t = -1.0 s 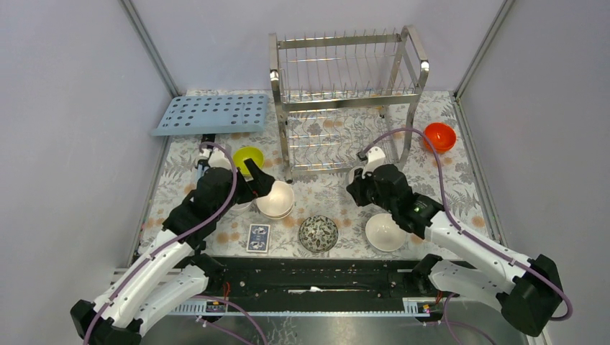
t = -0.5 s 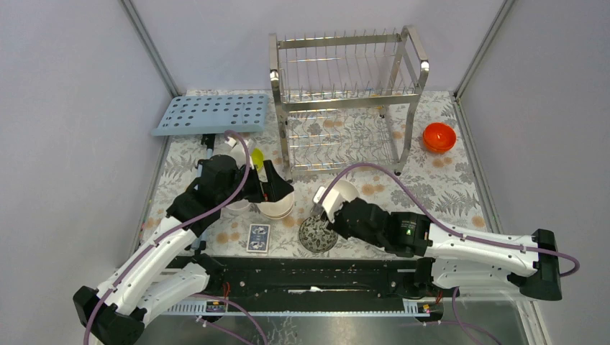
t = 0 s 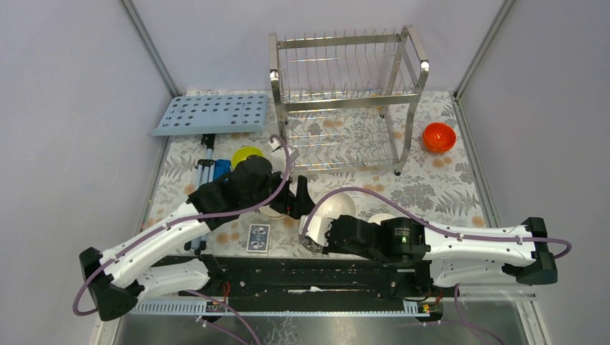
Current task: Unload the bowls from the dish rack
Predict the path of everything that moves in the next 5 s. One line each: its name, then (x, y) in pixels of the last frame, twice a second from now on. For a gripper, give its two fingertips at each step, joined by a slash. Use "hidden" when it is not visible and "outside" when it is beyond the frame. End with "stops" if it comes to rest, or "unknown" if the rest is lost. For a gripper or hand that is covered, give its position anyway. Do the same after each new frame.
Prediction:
white bowl: (336, 209) (335, 210) (334, 210) (331, 209) (321, 204) (317, 205) (317, 206) (340, 208) (362, 209) (379, 213) (385, 222)
robot's left gripper: (295, 197)/(316, 207) (305, 199)/(321, 206) (316, 205)/(317, 206) (314, 207)/(315, 207) (305, 200)/(306, 200) (299, 204)/(300, 204) (298, 205)/(299, 205) (297, 205)/(303, 205) (293, 196)/(320, 194) (277, 203)/(304, 198) (278, 205)/(305, 200)
robot's right gripper: (326, 231)/(326, 231) (324, 232)/(324, 232) (323, 232)/(323, 231) (315, 240)/(324, 218) (327, 203)/(351, 198) (333, 194)/(348, 193) (332, 199)/(342, 197) (338, 200)/(338, 200) (371, 205)/(371, 205) (402, 217)/(402, 217) (407, 227)/(407, 227)

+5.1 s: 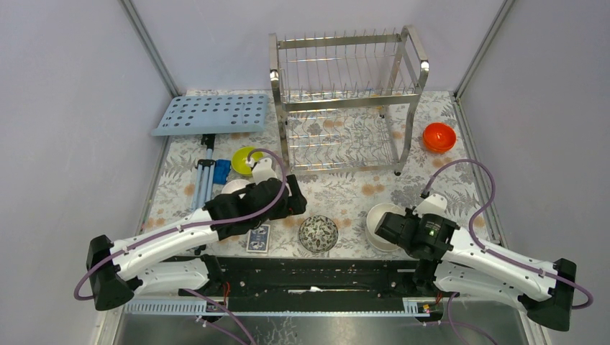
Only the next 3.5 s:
robot's right gripper: (407, 230)/(407, 230) (404, 234)/(404, 234) (402, 234)/(405, 236) (396, 228)/(407, 234) (400, 222)/(411, 227) (404, 228)/(410, 231) (401, 231)/(407, 235) (394, 218)/(409, 226)

